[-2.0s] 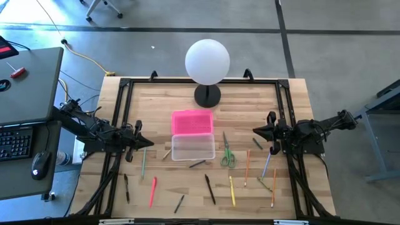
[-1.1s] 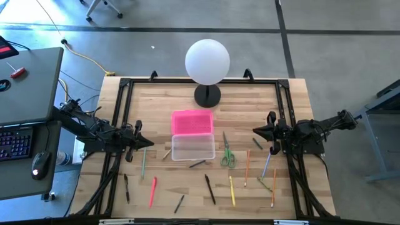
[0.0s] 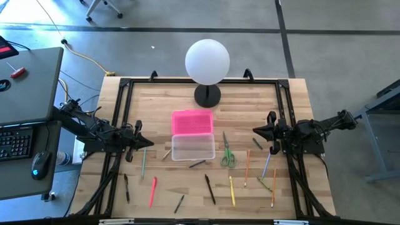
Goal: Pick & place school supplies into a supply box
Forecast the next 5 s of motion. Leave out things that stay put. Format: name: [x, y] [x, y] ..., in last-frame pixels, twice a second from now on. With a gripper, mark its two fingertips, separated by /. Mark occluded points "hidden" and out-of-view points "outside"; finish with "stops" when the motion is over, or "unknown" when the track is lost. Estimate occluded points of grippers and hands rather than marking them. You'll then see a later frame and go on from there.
robot's left gripper: [154, 144]/[153, 145] [154, 142]/[154, 143] [154, 133]/[154, 134] [150, 124]/[150, 126] [147, 111]/[149, 118] [147, 111]/[150, 119] [147, 112]/[150, 119] [149, 114]/[151, 121] [151, 121]/[152, 127] stops
robot's right gripper: [253, 130]/[253, 130] [255, 128]/[255, 128] [261, 115]/[261, 115] [261, 110]/[261, 110] [244, 121]/[244, 121] [248, 105]/[248, 105] [239, 116]/[243, 113] [236, 132]/[239, 128] [247, 141]/[250, 137] [251, 142]/[255, 139] [250, 144]/[252, 140]

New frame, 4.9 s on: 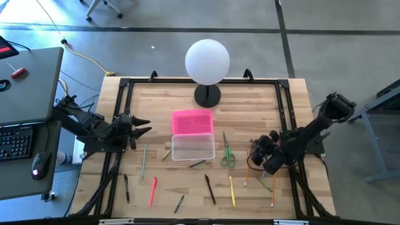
dark green crayon: hidden [256, 144] hidden hidden hidden hidden hidden [197, 156] [197, 157] stops
tan crayon: [167, 154] [167, 154] [167, 154] [167, 154] [167, 154] [167, 154] [167, 154] [167, 154] [167, 154] [167, 152] [168, 144]
robot's left gripper: [151, 122]/[152, 128] [151, 122]/[152, 128] [151, 122]/[152, 128] [150, 120]/[152, 126] [150, 120]/[152, 126] [150, 120]/[152, 126] [151, 133]/[153, 139] [160, 143]/[163, 149] [167, 148]/[170, 154] [167, 149]/[168, 150] [167, 144]/[167, 144]
robot's right gripper: [251, 145]/[253, 141] [252, 142]/[254, 138] [249, 142]/[250, 142] [218, 135]/[218, 135] [190, 149]/[190, 149] [189, 145]/[188, 142] [189, 139]/[189, 135] [189, 135]/[189, 131] stops

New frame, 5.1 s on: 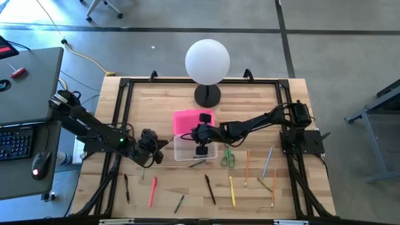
tan crayon: [168, 142] [178, 138] [183, 144] [187, 151] [191, 156] stops
robot's left gripper: [168, 142]/[168, 142] [178, 138]/[178, 139] [185, 144]/[186, 146] [185, 140]/[187, 145] [186, 138]/[188, 143] [186, 138]/[188, 143] [186, 138]/[188, 143] [186, 138]/[188, 143] [186, 138]/[188, 143] [186, 137]/[188, 141] [186, 135]/[188, 139]
robot's right gripper: [191, 135]/[191, 132] [194, 128]/[195, 124] [196, 129]/[197, 125] [211, 138]/[213, 134] [231, 154]/[232, 153] [234, 156]/[235, 155] [249, 160]/[251, 158] [249, 164]/[252, 161] [261, 163]/[264, 160] [257, 171]/[260, 169] [246, 163]/[249, 161]

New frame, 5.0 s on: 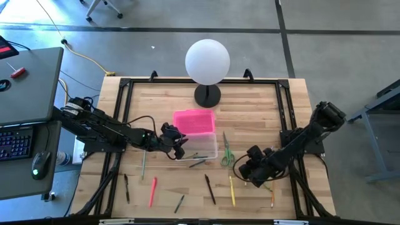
orange pencil: [247, 168] [246, 158] [246, 147] [242, 139] [241, 138] [234, 136] [213, 140] [194, 142] [194, 140] hidden hidden
robot's left gripper: [186, 135]/[188, 139] [186, 135]/[188, 139] [185, 134]/[188, 139] [185, 134]/[188, 139] [185, 134]/[188, 138] [186, 134]/[188, 138] [168, 119]/[171, 123] [162, 115]/[165, 119] [162, 123]/[164, 127] [144, 145]/[147, 148] [141, 149]/[145, 151]
robot's right gripper: [246, 163]/[249, 161] [246, 158]/[248, 156] [245, 139]/[246, 138] [242, 129]/[243, 128] [240, 128]/[241, 127] [228, 121]/[228, 121] [199, 132]/[199, 132] [178, 141]/[179, 140] [179, 143]/[179, 140] stops

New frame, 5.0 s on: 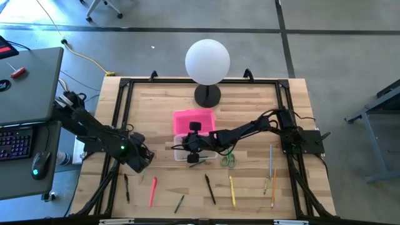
teal pen: [144, 162] [146, 161] [149, 154] [149, 152] [149, 152] [149, 152] [149, 152] [149, 152] [149, 151] [149, 151] [149, 155]
robot's left gripper: [141, 149]/[145, 151] [142, 147]/[147, 149] [151, 138]/[152, 138] [154, 130]/[155, 130] [152, 138]/[156, 140] [152, 139]/[156, 140] [152, 139]/[155, 141] [152, 139]/[155, 141] [154, 139]/[157, 140] [155, 141]/[156, 141] [156, 144]/[156, 145]
robot's right gripper: [182, 142]/[182, 139] [182, 142]/[182, 139] [181, 142]/[181, 139] [180, 142]/[181, 139] [181, 143]/[181, 140] [181, 143]/[182, 140] [181, 144]/[181, 141] [181, 144]/[181, 141] [180, 147]/[180, 143] [182, 156]/[181, 153] [203, 156]/[203, 153]

